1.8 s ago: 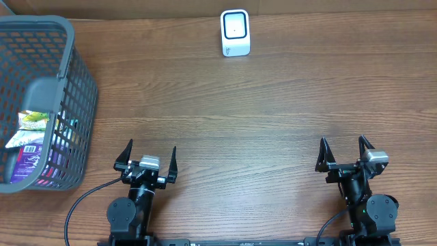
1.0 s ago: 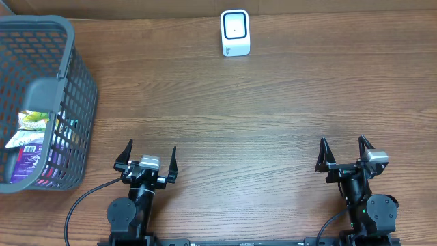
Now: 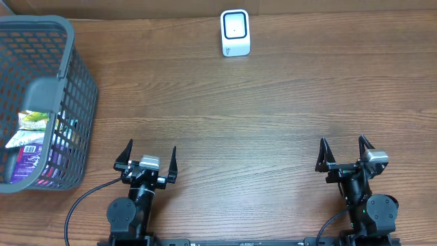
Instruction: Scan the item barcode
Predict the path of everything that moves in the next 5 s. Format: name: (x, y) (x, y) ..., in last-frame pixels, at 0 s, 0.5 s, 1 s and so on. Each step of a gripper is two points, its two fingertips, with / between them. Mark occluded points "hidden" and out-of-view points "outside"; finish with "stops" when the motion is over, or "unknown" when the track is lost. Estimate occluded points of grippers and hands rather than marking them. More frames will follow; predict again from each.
robot's left gripper: (134, 141)/(171, 148) (134, 141)/(171, 148) (134, 141)/(171, 148) (140, 141)/(176, 150) (116, 95)/(161, 107) (116, 55)/(162, 69) (53, 69)/(93, 52) outside/(9, 96) (21, 134)/(33, 104) (39, 128)/(49, 106) (49, 122)/(49, 121)
robot's right gripper: (322, 139)/(358, 136) (322, 139)/(358, 136) (322, 139)/(358, 136) (323, 138)/(359, 135) (340, 116)/(384, 111) (335, 85)/(380, 83) (325, 82)/(368, 81) (324, 86)/(366, 86) (324, 92)/(366, 91) (324, 102)/(365, 101) (324, 101)/(365, 101)

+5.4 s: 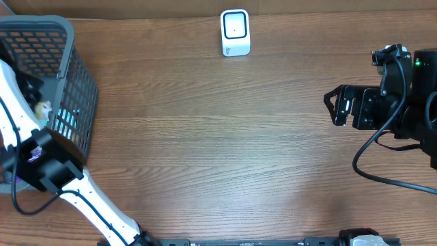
green snack pouch: (33, 105) (72, 49) (200, 96) (233, 123) (235, 128) stops
robot's left gripper: (31, 105)/(31, 104) (86, 48)/(86, 48) (204, 107)/(204, 107) (232, 129)/(238, 129) (209, 90)/(228, 89) (22, 69)/(47, 41) (18, 140)/(32, 115) (46, 150)/(56, 129) (51, 150)/(61, 130) (37, 136)/(47, 113) (55, 149)/(64, 127)
robot's right gripper: (324, 99)/(365, 98) (324, 99)/(365, 98) (324, 100)/(365, 99) (321, 97)/(361, 97) (319, 93)/(359, 94) stops

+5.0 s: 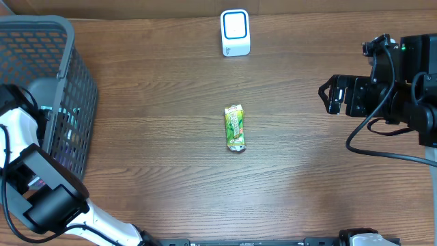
white tube with gold cap: (37, 137) (31, 131) (12, 95) (79, 55) (181, 89) (219, 126) (211, 128) stops
robot's left gripper: (55, 149)/(64, 127) (64, 147)/(65, 146) outside (99, 66)/(100, 66) (207, 123)/(208, 123) (214, 138)/(227, 138) (188, 91)/(206, 90) (59, 59)/(87, 40) (16, 118)/(34, 90) (43, 126)/(57, 95) (65, 133)/(77, 105)
robot's right gripper: (318, 92)/(359, 93) (318, 92)/(358, 92) (318, 92)/(358, 92) (318, 90)/(358, 90) (318, 92)/(358, 93) (315, 93)/(354, 95) (315, 93)/(354, 94) (315, 96)/(354, 98) (315, 96)/(354, 98) (315, 97)/(354, 99) (312, 100)/(350, 102)

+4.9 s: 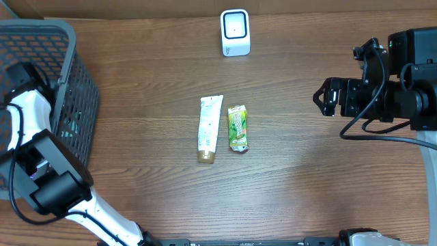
green snack pouch: (238, 128) (238, 128) (238, 128) (238, 128) (238, 128) (241, 128) (250, 127) stops
white tube with gold cap: (209, 128) (209, 128) (209, 128) (209, 128) (209, 128) (214, 129) (229, 130) stops
teal packet: (56, 124) (56, 121) (45, 99) (51, 72) (129, 105) (186, 126) (198, 124) stops
robot's left gripper: (60, 130)/(73, 101) (70, 122)/(73, 117) (48, 94)/(49, 93) (76, 70)/(77, 69) (173, 114)/(176, 114) (185, 136)/(191, 137) (198, 140)/(218, 146) (189, 96)/(215, 102) (33, 115)/(71, 84) (1, 167)/(21, 128) (36, 172)/(57, 143)

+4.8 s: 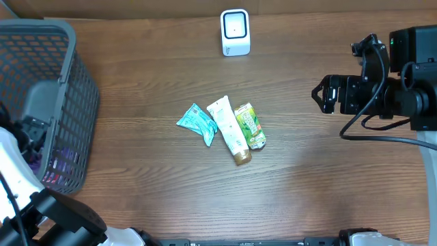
purple packet: (46, 165) (46, 165) (46, 165) (46, 165) (41, 152) (53, 125) (56, 118) (56, 117) (57, 115) (64, 100) (64, 103)
robot's left gripper: (25, 169)/(45, 136) (44, 174)/(67, 150) (46, 163)/(65, 153) (57, 159)/(57, 159) (40, 141)/(40, 141) outside outside/(8, 65) outside/(17, 117) (41, 156)/(57, 132) (62, 131)/(73, 119) (69, 132)/(69, 131)

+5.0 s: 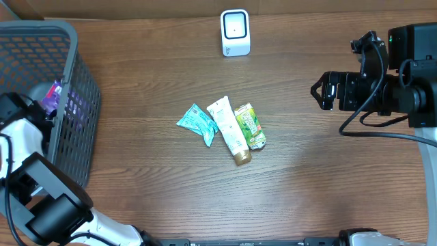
purple packet: (64, 103) (56, 125) (56, 125) (57, 122) (59, 122) (24, 58) (143, 109) (172, 135) (169, 138) stops
robot's left gripper: (69, 132)/(69, 131) (9, 114)/(16, 107) (28, 143)/(52, 117) (36, 149)/(56, 126) (56, 132)/(56, 132) outside (133, 115)/(133, 115) (161, 137)/(162, 137) (129, 102)/(164, 93) (106, 65)/(149, 57) (106, 65)/(149, 57)
robot's right gripper: (311, 92)/(348, 92) (311, 92)/(348, 92) (311, 92)/(348, 93) (311, 93)/(348, 93) (311, 93)/(348, 93) (311, 92)/(348, 92) (311, 90)/(348, 90) (310, 90)/(348, 90) (294, 95)/(326, 89) (257, 116)/(280, 109) (249, 129)/(273, 122)

